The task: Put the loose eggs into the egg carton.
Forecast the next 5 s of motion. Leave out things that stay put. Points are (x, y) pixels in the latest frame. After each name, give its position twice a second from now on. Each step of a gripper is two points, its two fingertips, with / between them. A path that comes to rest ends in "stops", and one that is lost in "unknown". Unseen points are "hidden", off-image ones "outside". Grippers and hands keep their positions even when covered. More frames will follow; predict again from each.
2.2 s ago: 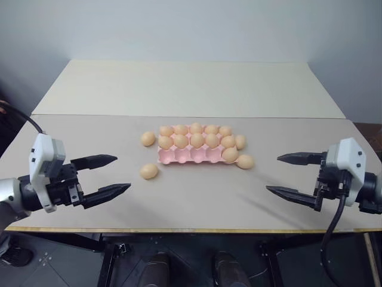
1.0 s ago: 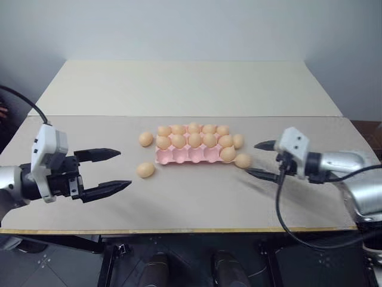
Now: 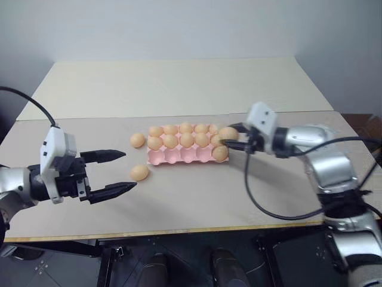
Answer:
light brown egg: (228, 135) (207, 147) (209, 154) (205, 154) (205, 154) (204, 153) (204, 153) (204, 153) stops
light brown egg: hidden hidden (235, 140) (232, 140) (232, 139) (231, 139) (245, 135) (233, 131) (193, 139) (188, 154) (190, 154)
left gripper: (126, 154)/(137, 184) (125, 155)/(137, 184) (118, 151)/(130, 177) (106, 147)/(119, 172) (119, 146)/(130, 171) (117, 149)/(128, 175) (116, 149)/(128, 176) (118, 148)/(129, 175) (121, 148)/(130, 174) (118, 150)/(128, 176) (110, 153)/(123, 175)
right gripper: (226, 127)/(220, 141) (210, 135)/(202, 152) (243, 135)/(231, 160) (272, 145)/(261, 172) (249, 132)/(241, 156) (232, 126)/(228, 147) (247, 127)/(241, 142) (234, 125)/(228, 139) (193, 130)/(186, 146) (200, 127)/(190, 152) (244, 142)/(234, 168)

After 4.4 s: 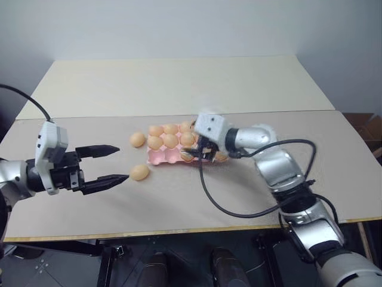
light brown egg: (204, 153) (206, 154) (208, 154) stops
light brown egg: (187, 154) (190, 154) (192, 154) (192, 154) (193, 154) stops
light brown egg: (139, 172) (142, 172) (144, 171) (144, 170) (146, 162) (170, 145) (173, 147) (176, 150) (179, 152) stops
light brown egg: (137, 140) (140, 139) (143, 139) (143, 139) (143, 139) hidden hidden hidden (145, 138) stops
left gripper: (120, 149)/(130, 176) (111, 152)/(124, 175) (111, 155)/(126, 175) (140, 158)/(153, 175) (145, 156)/(156, 166) (168, 138)/(180, 151) (142, 139)/(156, 154) (115, 140)/(132, 158) (100, 135)/(119, 153) (125, 124)/(143, 136) (140, 132)/(154, 142)
right gripper: (191, 124)/(181, 149) (235, 139)/(225, 165) (268, 152)/(258, 178) (256, 153)/(246, 181) (254, 154)/(245, 183) (249, 151)/(238, 180) (252, 148)/(241, 176) (255, 145)/(244, 173) (256, 142)/(245, 169) (253, 143)/(242, 170) (254, 146)/(242, 174)

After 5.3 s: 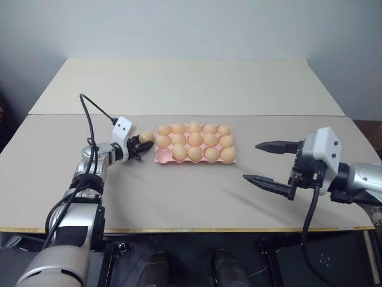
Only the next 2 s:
light brown egg: (146, 138) (151, 142) (157, 149) (161, 154) (160, 154)
left gripper: (143, 135)/(155, 142) (149, 137)/(159, 148) (151, 138)/(161, 155) (130, 142)/(140, 165) (97, 148)/(110, 173)
right gripper: (254, 146)/(242, 175) (254, 148)/(242, 176) (254, 148)/(242, 177) (257, 147)/(245, 175) (261, 145)/(250, 172)

